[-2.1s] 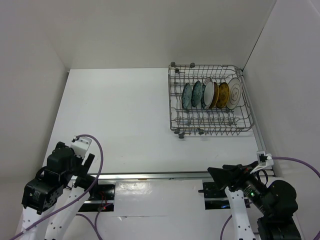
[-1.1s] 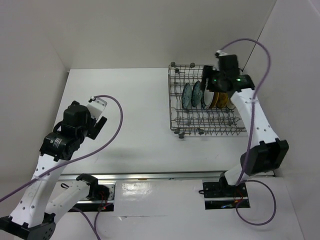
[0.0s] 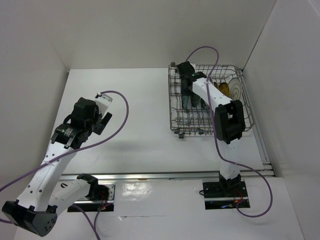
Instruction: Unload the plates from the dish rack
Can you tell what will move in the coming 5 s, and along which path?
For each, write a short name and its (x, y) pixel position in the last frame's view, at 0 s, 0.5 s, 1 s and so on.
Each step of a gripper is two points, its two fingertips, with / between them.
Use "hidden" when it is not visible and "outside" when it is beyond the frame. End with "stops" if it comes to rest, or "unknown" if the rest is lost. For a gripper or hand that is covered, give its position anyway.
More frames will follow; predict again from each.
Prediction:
small teal patterned plate: (186, 96) (187, 82) (154, 83) (142, 106) (138, 107) (129, 111) (131, 109) (134, 110) stops
robot's left gripper: (81, 113)/(98, 122) (83, 112)/(100, 121) (106, 100)/(123, 109) (120, 105)/(133, 111) (127, 110)/(127, 110) (119, 115)/(119, 115) (122, 113)/(122, 113) (125, 117)/(126, 116) (121, 117)/(127, 114) (109, 112)/(117, 111) (107, 108)/(115, 107)
robot's right gripper: (187, 94)/(191, 94) (194, 77)/(195, 77) (158, 84)/(159, 84) (146, 103)/(146, 103) (143, 105)/(144, 104) (160, 78)/(172, 78) (183, 88)/(198, 88) (185, 88)/(201, 89) (191, 81)/(208, 81) (193, 90)/(206, 90) (200, 93)/(200, 93)

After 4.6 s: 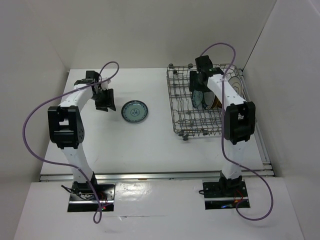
small teal patterned plate: (198, 94) (197, 93) (184, 78) (148, 94) (142, 100) (138, 106) (133, 112) stops
robot's left gripper: (108, 111)/(116, 110) (107, 108)/(115, 107) (112, 95)/(123, 96) (124, 92)/(133, 94) (131, 97)/(131, 97) (122, 101)/(122, 101) (123, 112)/(123, 112) (120, 113)/(128, 112) (117, 112)/(128, 111) (117, 108)/(128, 108) (116, 107)/(128, 106)
robot's right gripper: (193, 91)/(204, 91) (200, 93)/(201, 93) (201, 70)/(202, 70) (149, 92)/(150, 92) (143, 98)/(143, 98) (147, 100)/(154, 99) (168, 86)/(176, 87) (169, 89)/(178, 89) (187, 113)/(196, 114) (201, 124)/(203, 125) (221, 125)/(223, 127)

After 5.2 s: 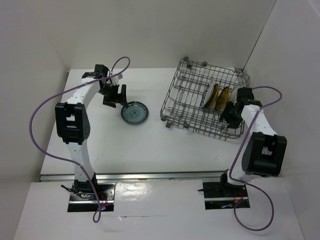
white plate with green lettered rim: (207, 92) (207, 92) (207, 92) (210, 87) (184, 80) (146, 95) (137, 99) (110, 107) (98, 114) (99, 116) (98, 118)
robot's left gripper: (116, 107)/(128, 107) (116, 106)/(127, 106) (115, 104)/(127, 104) (116, 104)/(128, 104) (123, 95)/(133, 96) (131, 87)/(139, 90) (135, 95)/(135, 95) (96, 107)/(96, 106) (89, 115)/(89, 115) (89, 120)/(91, 117) (84, 123)/(90, 118)
robot's right gripper: (219, 122)/(227, 127) (205, 83)/(220, 88) (203, 86)/(212, 88) (216, 82)/(217, 82) (200, 67)/(201, 67) (152, 88)/(152, 88) (147, 91)/(150, 89) (182, 75)/(193, 79) (206, 83)/(220, 88) (208, 92)/(222, 97) (210, 95)/(216, 97)

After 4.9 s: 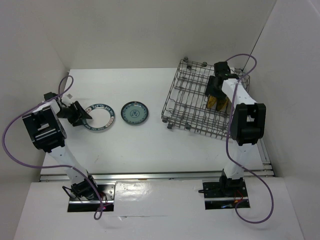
small yellow patterned plate: (213, 97) (212, 87) (184, 79) (144, 88) (131, 101) (130, 104) (129, 109) (132, 111) stops
small yellow patterned plate: (223, 99) (223, 98) (223, 97) (223, 97) (223, 97) (223, 97) (223, 97) (223, 97) (223, 97) (223, 97) (226, 92)
robot's left gripper: (86, 123)/(91, 118) (74, 111)/(84, 106) (97, 92)/(108, 92) (118, 93)/(126, 95) (127, 100)/(128, 100) (124, 104)/(125, 104) (124, 109)/(128, 108) (122, 111)/(133, 111) (116, 96)/(129, 98) (120, 100)/(132, 102) (123, 97)/(134, 99)
robot's right gripper: (208, 96)/(218, 99) (217, 95)/(218, 96) (192, 64)/(194, 64) (145, 96)/(146, 95) (137, 100)/(138, 100) (158, 87)/(167, 87) (185, 75)/(197, 77) (191, 79)/(204, 82) (218, 90)/(233, 95) (220, 96)/(230, 99) (226, 97)/(228, 97)

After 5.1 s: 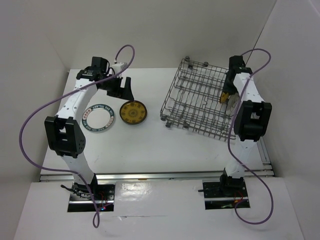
small yellow patterned plate: (226, 91) (185, 73) (156, 91) (142, 100) (138, 101) (135, 102) (133, 105) (132, 110) (132, 112) stops
white plate with thin dark rings: (234, 100) hidden (234, 100) (234, 100) (234, 100) (234, 100) (234, 100) (234, 100) (234, 100) (234, 100) (226, 97)
robot's left gripper: (123, 97)/(134, 99) (126, 99)/(136, 101) (119, 99)/(129, 98) (122, 102)/(130, 101) (128, 104)/(129, 103) (128, 104)/(128, 104) (122, 106)/(122, 106) (121, 112)/(127, 110) (120, 114)/(130, 112) (118, 110)/(129, 109) (117, 103)/(129, 102)
robot's right gripper: (227, 94)/(229, 94) (191, 75)/(193, 75) (158, 94)/(159, 94) (142, 105)/(143, 105) (138, 105)/(138, 105) (136, 104)/(138, 105) (147, 93)/(156, 94) (173, 73)/(186, 75) (231, 84)/(247, 92) (230, 99)/(240, 104) (236, 98)/(237, 98)

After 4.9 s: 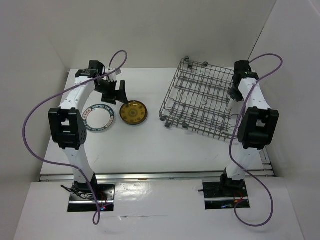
white plate with thin dark rings: (233, 97) (183, 92) (144, 92) (133, 103) (104, 109) (94, 114) (95, 117) stops
robot's left gripper: (117, 104)/(128, 103) (121, 99)/(131, 99) (120, 98)/(131, 98) (127, 98)/(127, 98) (95, 103)/(96, 102) (86, 114)/(87, 114) (84, 121)/(91, 117) (84, 123)/(94, 118) (84, 123)/(96, 119) (79, 123)/(93, 120) (74, 119)/(89, 118)
robot's right gripper: (236, 100)/(237, 101) (205, 69)/(206, 69) (145, 101)/(145, 102) (139, 106)/(140, 106) (142, 96)/(147, 97) (161, 91)/(171, 93) (182, 110)/(193, 113) (211, 102)/(222, 108) (230, 112)/(239, 121) (233, 112)/(243, 120) (237, 108)/(247, 116)

